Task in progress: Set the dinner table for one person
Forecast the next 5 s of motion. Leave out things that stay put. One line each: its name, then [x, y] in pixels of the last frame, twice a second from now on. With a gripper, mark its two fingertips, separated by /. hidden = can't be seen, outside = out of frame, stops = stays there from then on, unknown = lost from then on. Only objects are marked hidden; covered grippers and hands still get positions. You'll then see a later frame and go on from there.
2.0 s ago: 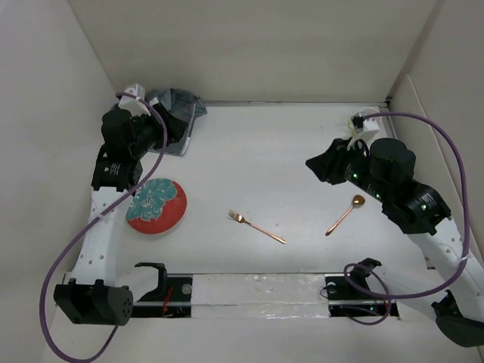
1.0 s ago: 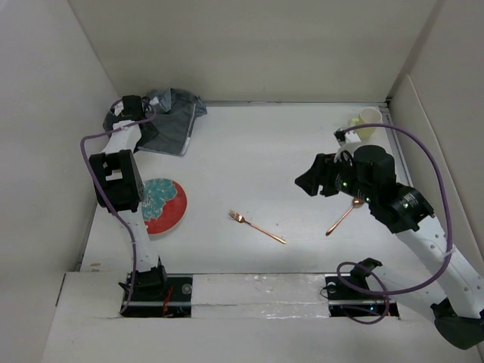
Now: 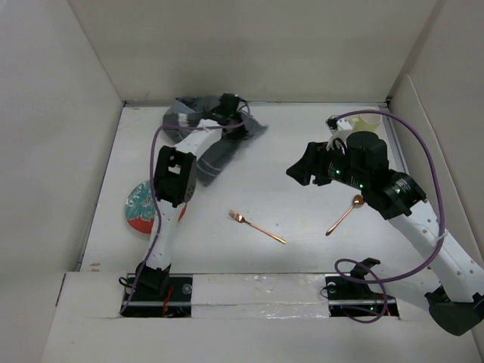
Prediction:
grey striped cloth placemat: [212, 135] [241, 141] [240, 139] [239, 138] [238, 134] [245, 136] [246, 136] [246, 136] [246, 136] [245, 135] [242, 130]
robot's left gripper: [245, 138]/[247, 137] [223, 122]/[233, 116] [178, 153]/[188, 139] [181, 144]/[191, 130] [186, 138]/[187, 137] [180, 149]/[192, 137] [180, 153]/[190, 141] [186, 139]/[190, 133] [184, 138]/[189, 132] [184, 137]/[187, 134] [184, 136]/[185, 135]
robot's right gripper: [286, 170]/[300, 168] [286, 180]/[286, 180] [266, 192]/[283, 194] [262, 193]/[280, 197] [285, 168]/[285, 168] [320, 164]/[335, 169] [311, 168]/[315, 171] [301, 166]/[309, 177] [297, 164]/[302, 177] [302, 168]/[305, 180] [303, 168]/[304, 170]

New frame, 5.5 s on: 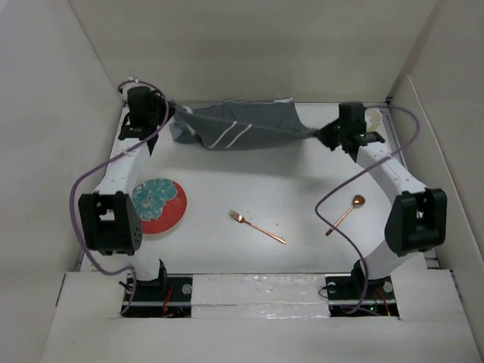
grey striped cloth placemat: [238, 125] [253, 107] [255, 129] [246, 80] [247, 144] [252, 148] [253, 145] [255, 150] [256, 159] stops
robot's left gripper: [173, 105]/[174, 104] [124, 34]/[126, 32] [161, 69]/[162, 67] [155, 66]/[157, 64] [181, 176]/[182, 175] [184, 173]/[185, 172] [184, 155]/[185, 154] [187, 179]/[188, 177] [181, 184]/[186, 178] [175, 163]/[178, 161] [175, 174]/[182, 170]
robot's right gripper: [317, 134]/[317, 134] [387, 44]/[387, 44] [338, 63]/[338, 63] [334, 60]/[334, 60] [317, 162]/[317, 162] [323, 174]/[323, 174] [328, 160]/[328, 160] [329, 183]/[329, 183] [339, 184]/[341, 185] [298, 196]/[298, 196] [257, 218]/[257, 218]

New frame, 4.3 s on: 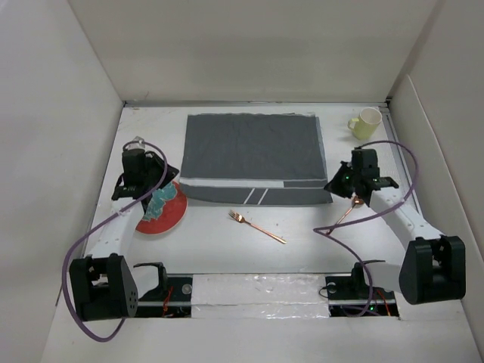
red and teal plate: [156, 206] [156, 206] [156, 206] [156, 206] [155, 206] [153, 205] [149, 203] [154, 204] [209, 156] [248, 136] [253, 155]
copper fork: [256, 227] [256, 227] [253, 233] stops
robot's left gripper: [175, 172]/[178, 170] [176, 171]/[181, 168] [171, 183]/[178, 179] [164, 166]/[173, 161] [167, 136]/[175, 132] [184, 143]/[193, 140] [187, 146]/[196, 143] [171, 127]/[183, 124] [171, 120]/[182, 116] [193, 163]/[198, 161] [199, 182]/[203, 180]
robot's right gripper: [324, 188]/[324, 188] [264, 206]/[264, 206] [248, 228]/[248, 228] [222, 206]/[227, 205] [183, 219]/[196, 219] [166, 224]/[176, 226] [171, 215]/[171, 215] [176, 216]/[176, 216] [230, 145]/[230, 145] [272, 149]/[272, 149] [272, 162]/[272, 162]

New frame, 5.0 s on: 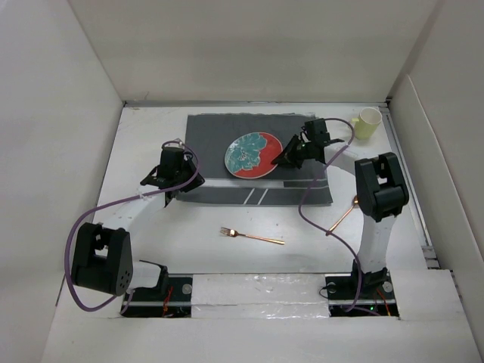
pale green mug: [366, 123] [366, 123] [366, 123] [366, 123] [366, 124] [362, 124] [339, 115] [312, 110] [309, 118] stops
robot's left gripper: [199, 182]/[203, 180] [200, 180]/[204, 178] [228, 154]/[230, 154] [241, 178]/[248, 180] [239, 179]/[246, 181] [236, 181]/[243, 182] [235, 175]/[242, 177] [226, 171]/[233, 171] [227, 174]/[234, 174] stops
robot's right gripper: [272, 163]/[272, 163] [270, 166]/[275, 172] [318, 129]/[318, 129] [382, 101]/[388, 110] [380, 121]/[386, 129] [374, 133]/[374, 133] [346, 109]/[346, 110] [322, 115]/[322, 115] [318, 122]/[319, 123] [317, 124]/[317, 124] [316, 119]/[320, 121]

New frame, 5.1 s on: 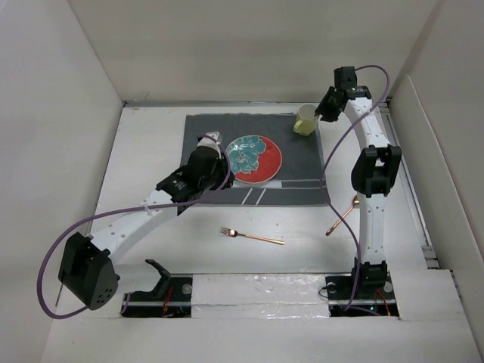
copper fork: [252, 236] [252, 236] [252, 236] [252, 236] [252, 236] [252, 237] [216, 212] [203, 175] [207, 165] [210, 164] [211, 164]
robot's left gripper: [227, 176]/[234, 176] [225, 175]/[232, 174] [221, 136]/[225, 135] [209, 122]/[223, 122] [189, 114]/[205, 113] [186, 119]/[202, 117] [186, 119]/[201, 117] [191, 124]/[205, 123] [203, 133]/[216, 133] [203, 134]/[216, 134] [211, 136]/[220, 136]
robot's right gripper: [316, 115]/[320, 118] [320, 105]/[321, 106] [280, 173]/[282, 173] [255, 228]/[265, 222] [246, 241]/[254, 233] [246, 240]/[251, 234] [217, 224]/[217, 224] [202, 163]/[202, 163] [208, 159]/[208, 159] [211, 160]/[212, 160] [227, 139]/[227, 139]

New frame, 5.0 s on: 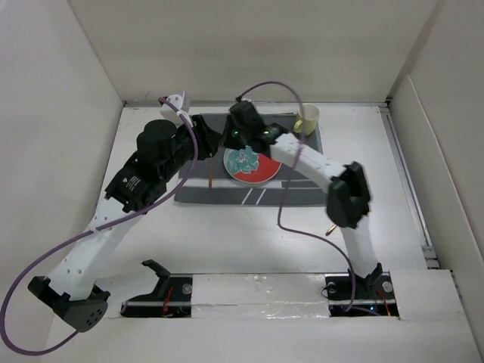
copper spoon: [346, 215] [346, 215] [345, 213] [340, 203] [319, 158] [272, 174] [260, 179] [248, 180] [245, 180] [247, 181] [250, 183]
robot's left gripper: [210, 135]/[221, 135] [220, 164]/[224, 164] [221, 177]/[230, 178] [221, 181]/[231, 182] [245, 183]/[259, 184] [254, 153]/[264, 149] [253, 146]/[256, 142] [252, 146]/[254, 143] [251, 146]/[252, 143] [247, 145]/[250, 143] [245, 151]/[249, 148]
robot's right gripper: [221, 142]/[221, 142] [333, 197]/[337, 201] [343, 208]/[348, 214] [345, 208]/[345, 208] [319, 152]/[319, 152] [271, 168]/[271, 168] [256, 171]/[256, 171] [242, 173]/[242, 173] [241, 171]/[241, 171] [247, 167]/[243, 176] [243, 151]/[246, 156]

